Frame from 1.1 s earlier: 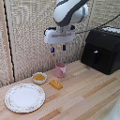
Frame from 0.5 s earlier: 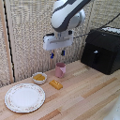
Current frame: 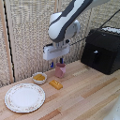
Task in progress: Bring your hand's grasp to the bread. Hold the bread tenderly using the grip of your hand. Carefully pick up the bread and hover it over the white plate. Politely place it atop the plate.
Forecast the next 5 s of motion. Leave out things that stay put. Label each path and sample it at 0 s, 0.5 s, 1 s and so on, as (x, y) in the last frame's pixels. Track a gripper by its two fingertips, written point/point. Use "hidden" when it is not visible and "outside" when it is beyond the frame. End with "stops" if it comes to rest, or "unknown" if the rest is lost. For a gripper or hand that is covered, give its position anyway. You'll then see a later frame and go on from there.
golden bread loaf: (56, 85) (56, 85) (56, 85) (56, 85) (56, 84) (57, 80) (56, 68) (52, 61) (42, 68) (30, 78) (27, 88)
gripper: (62, 63)/(54, 66) (62, 71)/(54, 74) (62, 79)/(54, 82) (62, 84)/(54, 88) (62, 84)/(55, 87) (60, 81)/(55, 83) (60, 66)/(54, 68) (55, 59)/(49, 61) (44, 66)/(37, 68) (32, 77)/(24, 80) (30, 87)/(22, 91)

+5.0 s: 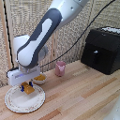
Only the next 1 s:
golden bread loaf: (27, 88) (28, 94) (28, 96)
gripper: (30, 87)/(22, 91) (29, 95)/(22, 99) (31, 97)/(23, 100)

